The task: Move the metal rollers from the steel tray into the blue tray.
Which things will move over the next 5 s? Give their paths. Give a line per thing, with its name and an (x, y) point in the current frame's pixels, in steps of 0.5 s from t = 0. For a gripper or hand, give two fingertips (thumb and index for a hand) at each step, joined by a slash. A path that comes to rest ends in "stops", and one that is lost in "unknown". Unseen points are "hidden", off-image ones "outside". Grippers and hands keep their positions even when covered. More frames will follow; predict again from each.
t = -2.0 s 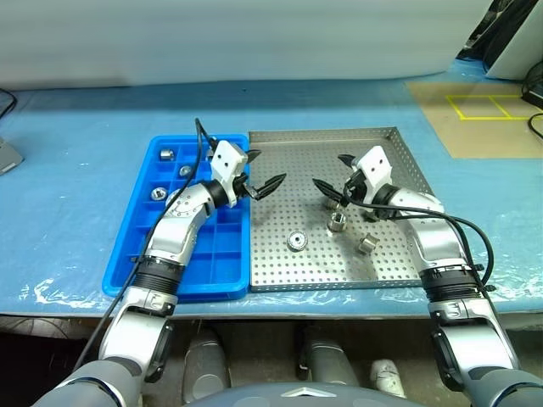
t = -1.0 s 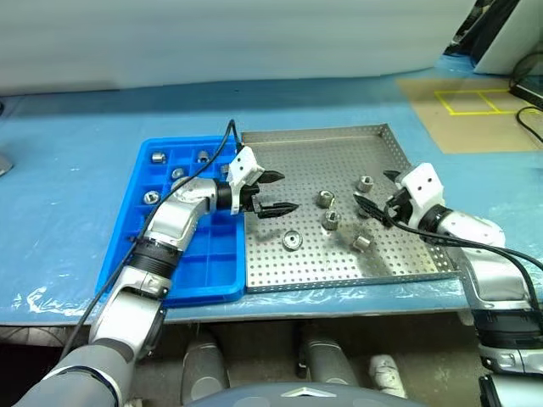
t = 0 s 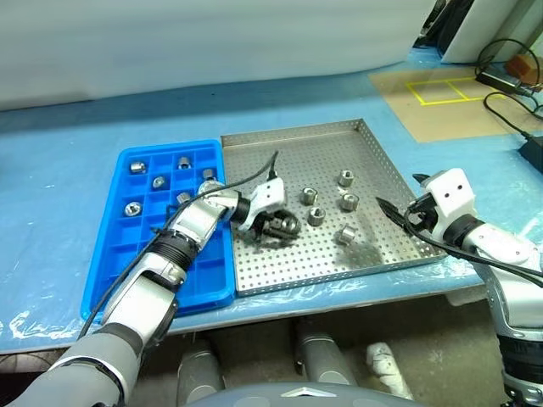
metal roller: (289, 225) (247, 198) (194, 190) (160, 212) hidden (142, 247) (110, 270) (92, 286) (97, 282) hidden hidden
metal roller: (309, 197) (320, 200) (336, 206) (345, 208) (346, 208) (327, 201) (296, 195) (279, 190) (273, 159) (209, 175) (194, 189)
metal roller: (316, 216) (326, 221) (342, 227) (350, 230) (352, 230) (333, 222) (304, 214) (289, 212) (289, 212) (347, 229) (359, 233)
metal roller: (350, 202) hidden hidden hidden hidden (367, 211) (337, 197) (319, 192) (321, 193) hidden hidden
metal roller: (346, 178) (361, 184) (383, 192) (394, 196) (394, 195) (365, 187) (332, 174) (313, 170) (316, 170) hidden (407, 200)
metal roller: (346, 235) hidden hidden hidden hidden (364, 244) (335, 230) (320, 225) (322, 226) (377, 251) hidden
left gripper: (298, 220)/(298, 237) (250, 192)/(260, 204) (192, 186)/(208, 190) (154, 208)/(177, 210) (174, 196)/(215, 203) (265, 159)/(291, 176) (284, 167)/(307, 180) (281, 182)/(294, 192) (273, 154)/(288, 160) (201, 170)/(223, 174) (187, 183)/(210, 187)
right gripper: (412, 176)/(376, 198) (352, 167)/(325, 192) (290, 163)/(273, 193) (266, 162)/(254, 193) (290, 159)/(275, 189) (372, 168)/(344, 192) (424, 192)/(385, 211) (426, 196)/(387, 215) (389, 172)/(356, 193) (291, 159)/(273, 187) (268, 164)/(255, 194)

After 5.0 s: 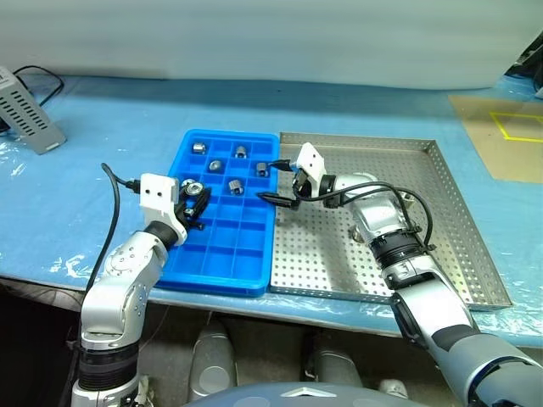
metal roller: hidden hidden (140, 248) (111, 271) (102, 279) hidden hidden (172, 229) hidden hidden (136, 249)
metal roller: (194, 189) (207, 208) hidden (143, 240) (134, 245) hidden hidden (204, 210) (208, 209) hidden hidden
metal roller: (359, 233) (354, 231) (333, 221) (304, 213) (300, 190) (242, 180) (202, 209) (179, 250) (193, 260) (166, 279) hidden
metal roller: hidden hidden (367, 209) (336, 198) (327, 194) (361, 209) hidden hidden hidden (367, 209) (361, 206)
metal roller: (407, 200) hidden (365, 184) (331, 174) (322, 171) (361, 181) (400, 198) (405, 200) (409, 202) (367, 185) (360, 182)
metal roller: hidden hidden (362, 242) (335, 230) (327, 227) (360, 241) (384, 259) hidden (389, 262) (363, 243) (357, 241)
left gripper: (187, 183)/(210, 187) (195, 171)/(233, 178) (287, 158)/(308, 175) (305, 193)/(319, 216) (303, 182)/(315, 197) (240, 172)/(259, 180) (193, 201)/(220, 204) (168, 243)/(197, 245) (194, 194)/(233, 207) (271, 176)/(292, 204) (273, 181)/(294, 209)
right gripper: (268, 164)/(255, 194) (293, 167)/(277, 196) (371, 179)/(344, 203) (406, 201)/(371, 223) (395, 188)/(361, 211) (294, 170)/(279, 201) (247, 184)/(249, 222) (233, 202)/(243, 240) (260, 178)/(258, 215) (357, 192)/(340, 216) (363, 196)/(351, 203)

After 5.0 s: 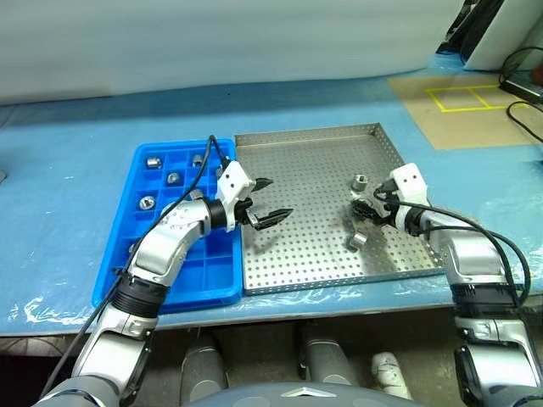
metal roller: (136, 249) hidden hidden (183, 222) hidden hidden hidden hidden (181, 223) hidden (132, 251)
metal roller: hidden hidden (193, 214) (216, 206) (216, 206) hidden hidden hidden (212, 206) (212, 206) hidden
metal roller: hidden (167, 278) (180, 269) (199, 257) (199, 257) (165, 278) (169, 275) (181, 267) (197, 258) (197, 258) hidden
metal roller: (361, 206) (351, 192) (273, 181) (238, 215) (230, 232) (193, 244) (202, 242) (216, 238) (232, 232) (217, 238) (201, 244)
metal roller: (360, 182) hidden hidden (415, 208) (417, 207) (366, 185) (353, 184) (293, 172) (259, 198) (241, 213) (222, 216)
metal roller: (357, 241) (362, 242) (376, 255) hidden hidden (362, 245) (367, 246) (368, 246) hidden (379, 256) (361, 252)
left gripper: (273, 181)/(294, 209) (254, 176)/(277, 203) (189, 177)/(219, 201) (146, 189)/(187, 207) (199, 178)/(230, 200) (258, 166)/(281, 192) (243, 176)/(267, 200) (194, 176)/(226, 197) (174, 174)/(210, 193) (236, 160)/(265, 183) (253, 164)/(277, 189)
right gripper: (363, 196)/(351, 203) (347, 187)/(334, 193) (263, 174)/(258, 189) (225, 209)/(225, 228) (240, 181)/(240, 207) (377, 153)/(354, 162) (348, 172)/(336, 184) (287, 165)/(276, 175) (263, 178)/(258, 198) (317, 192)/(304, 217) (341, 221)/(328, 241)

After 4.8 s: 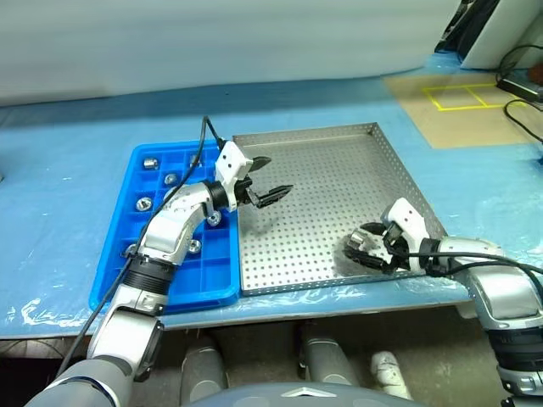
metal roller: (132, 251) hidden hidden (141, 246) hidden (148, 242) hidden hidden (148, 241) hidden hidden
metal roller: hidden hidden (188, 265) hidden (173, 273) hidden hidden (173, 273) (173, 272) (172, 272) (177, 269)
metal roller: (193, 247) (213, 241) (216, 240) (201, 245) (203, 244) (206, 242) (207, 242) (206, 242) (206, 241) (205, 241) (213, 239)
metal roller: (214, 218) (235, 214) (239, 214) (222, 218) hidden hidden hidden hidden hidden (227, 215) (236, 213)
metal roller: (357, 240) (366, 270) (363, 283) (348, 274) (351, 269) (357, 257) (358, 231) (356, 197) (339, 169) (326, 148) (331, 121)
left gripper: (271, 159)/(294, 186) (224, 171)/(251, 195) (222, 174)/(249, 198) (274, 168)/(296, 194) (263, 172)/(286, 196) (257, 173)/(281, 196) (254, 175)/(279, 197) (250, 176)/(276, 198) (252, 176)/(278, 199) (245, 173)/(272, 195) (215, 177)/(245, 198)
right gripper: (360, 226)/(344, 249) (313, 212)/(304, 229) (310, 215)/(304, 235) (360, 241)/(347, 272) (347, 246)/(340, 262) (341, 245)/(347, 264) (346, 230)/(358, 256) (346, 194)/(350, 215) (334, 164)/(327, 184) (323, 145)/(315, 166) (328, 119)/(316, 140)

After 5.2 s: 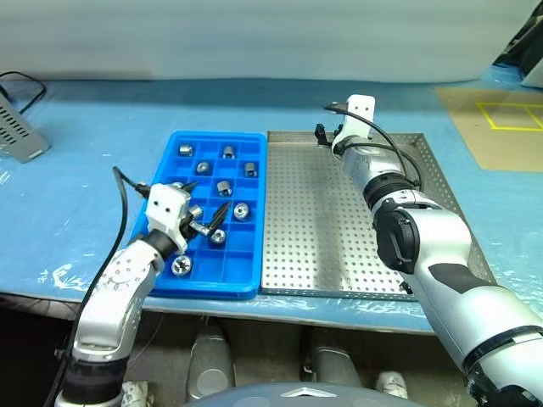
metal roller: hidden (192, 218) (211, 211) (221, 209) (221, 209) hidden hidden hidden hidden hidden (232, 204)
metal roller: (195, 212) (221, 204) (243, 200) (252, 198) (252, 198) (249, 198) hidden hidden hidden (264, 197) (264, 197)
metal roller: (182, 266) (203, 255) (223, 247) (231, 244) hidden hidden hidden hidden hidden hidden hidden
metal roller: (218, 237) (240, 232) (261, 229) (268, 227) (268, 227) (265, 226) hidden hidden hidden hidden hidden
metal roller: (241, 211) (266, 209) (288, 209) (296, 209) (296, 209) (292, 208) hidden hidden hidden hidden (307, 209)
white handheld controller: hidden (15, 224) (86, 233) (140, 238) (172, 240) (208, 222) (250, 211) (285, 207) (311, 217) (312, 226) (319, 235)
left gripper: (199, 181)/(230, 202) (164, 194)/(204, 207) (172, 174)/(216, 187) (183, 159)/(226, 175) (208, 137)/(246, 154) (222, 139)/(260, 157) (209, 146)/(248, 163) (201, 150)/(240, 168) (202, 151)/(242, 167) (200, 154)/(241, 170) (192, 160)/(234, 174)
right gripper: (333, 104)/(318, 125) (356, 106)/(344, 128) (380, 108)/(368, 134) (396, 114)/(386, 142) (406, 122)/(390, 153) (409, 129)/(389, 157) (413, 129)/(395, 156) (417, 131)/(400, 158) (424, 133)/(411, 161) (431, 133)/(414, 160) (431, 135)/(416, 162)
human hand: outside (0, 231)/(63, 234) (88, 233)/(154, 246) (163, 235)/(210, 254) (205, 242)/(232, 264) (243, 221)/(247, 242) (285, 208)/(285, 232) (320, 202)/(316, 229) (348, 218)/(335, 245) (352, 233)/(341, 257) (358, 242)/(346, 265)

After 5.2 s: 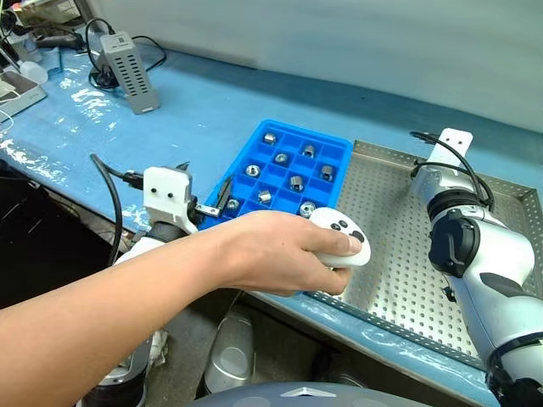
metal roller: (232, 204) (244, 203) (250, 203) (250, 203) (251, 203) (250, 203) (249, 203) (250, 203) (250, 203) hidden hidden
metal roller: (264, 197) (276, 197) (283, 197) (282, 197) (283, 197) (282, 197) (282, 197) (282, 197) (278, 197) (269, 197) hidden
metal roller: (307, 209) (320, 212) (326, 213) (326, 213) (326, 213) (325, 213) (325, 213) (325, 213) (326, 213) hidden hidden
white handheld controller: (322, 238) (348, 250) (362, 261) (359, 267) (358, 268) (362, 267) (356, 259) (344, 248) (325, 228) (300, 203) (300, 195)
left gripper: (189, 162)/(232, 176) (169, 169)/(216, 177) (168, 168)/(215, 176) (173, 164)/(219, 174) (175, 167)/(219, 177) (177, 168)/(221, 179) (177, 171)/(221, 182) (178, 171)/(223, 182) (187, 167)/(230, 179) (197, 164)/(237, 178) (194, 162)/(235, 176)
right gripper: (431, 136)/(417, 162) (436, 142)/(421, 168) (441, 145)/(426, 171) (440, 147)/(423, 174) (436, 151)/(415, 178) (445, 156)/(423, 183) (446, 157)/(422, 179) (438, 151)/(412, 173) (429, 139)/(406, 163) (417, 129)/(397, 153) (401, 123)/(384, 148)
human hand: (361, 246)/(348, 269) (384, 252)/(370, 282) (395, 261)/(381, 294) (393, 269)/(380, 301) (395, 275)/(381, 304) (401, 278)/(380, 303) (397, 269)/(376, 294) (385, 260)/(371, 282) (368, 239)/(361, 259) (341, 202)/(343, 229) (336, 192)/(339, 220)

